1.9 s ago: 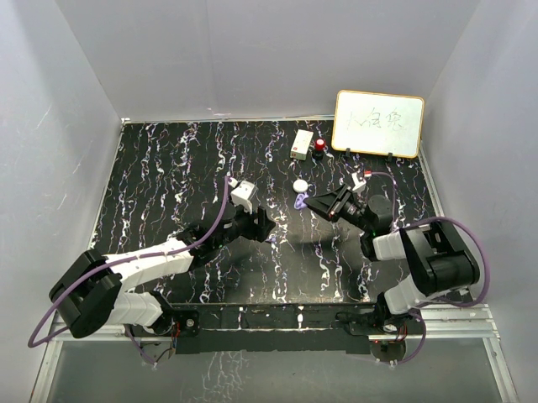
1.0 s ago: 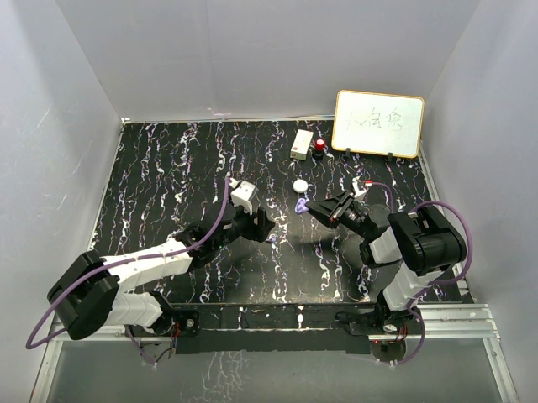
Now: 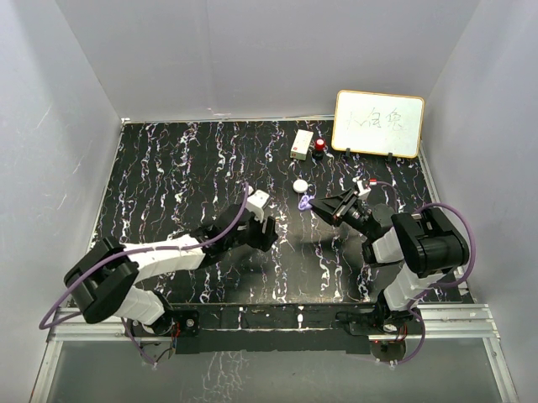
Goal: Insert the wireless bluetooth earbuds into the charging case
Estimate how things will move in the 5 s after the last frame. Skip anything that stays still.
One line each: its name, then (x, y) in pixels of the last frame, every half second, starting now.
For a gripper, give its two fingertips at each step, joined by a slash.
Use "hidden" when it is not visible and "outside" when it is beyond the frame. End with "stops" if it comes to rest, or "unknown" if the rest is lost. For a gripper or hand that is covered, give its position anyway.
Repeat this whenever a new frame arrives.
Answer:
robot's left gripper: (262, 227)/(277, 236) (265, 230)/(281, 240) (263, 234)/(278, 244) (265, 234)/(278, 244) (268, 234)/(279, 242) (269, 235)/(278, 242) (270, 237)/(275, 241) (270, 238)/(274, 240) (269, 229)/(273, 232) (272, 194)/(276, 196) (275, 180)/(278, 182)

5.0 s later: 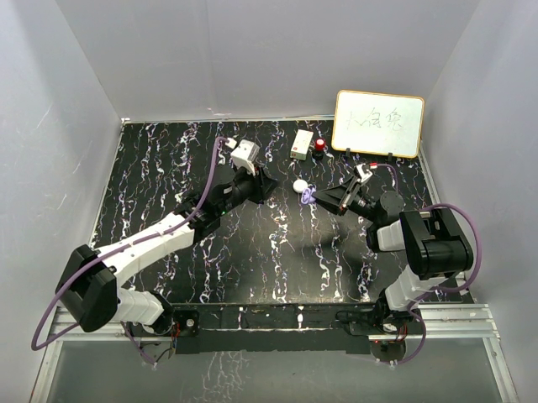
robot's left gripper: (275, 180)/(279, 181) (282, 175)/(285, 177) (293, 174)/(295, 176) (297, 178)/(299, 180) (298, 183)/(301, 184) stops

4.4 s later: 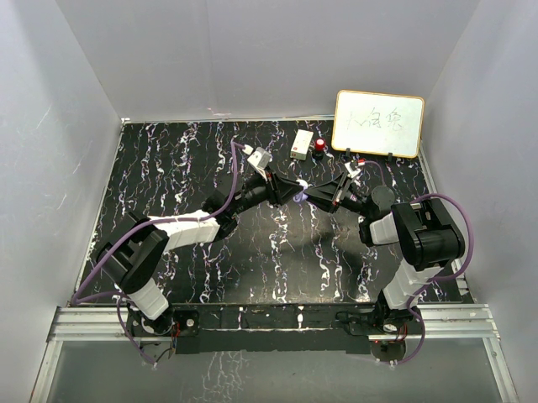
robot's left gripper: (300, 185)/(303, 186) (300, 185)/(302, 186) (299, 186)/(301, 188) (297, 185)/(302, 189) (284, 173)/(298, 181) (264, 188)/(288, 199) (276, 198)/(301, 217) (276, 185)/(304, 202) (275, 183)/(303, 199) (274, 182)/(302, 198) (272, 181)/(300, 196)

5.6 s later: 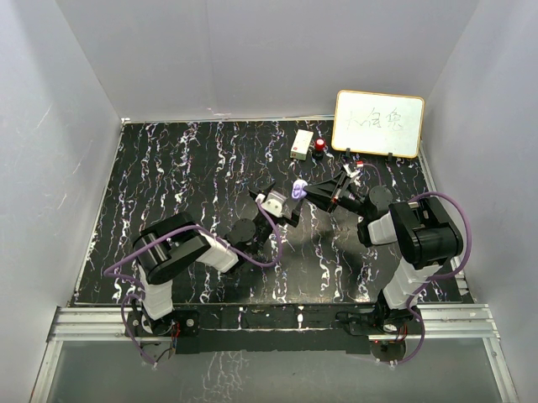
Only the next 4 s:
purple charging case: (298, 191) (299, 193) (298, 191) (298, 196) (302, 200) (310, 204) (324, 192) stops
robot's left gripper: (276, 182)/(304, 198) (276, 180)/(303, 196) (263, 176)/(291, 189) (239, 172)/(270, 180) (215, 183)/(246, 181) (221, 196)/(250, 193) (223, 199)/(252, 194) (221, 194)/(249, 188) (219, 175)/(248, 169)
robot's right gripper: (303, 188)/(302, 191) (304, 190)/(302, 193) (304, 191)/(302, 195) (303, 194)/(302, 197) (304, 194)/(306, 197) (311, 205)/(314, 209) (332, 196)/(334, 200) (328, 179)/(339, 197) (362, 172)/(371, 195)

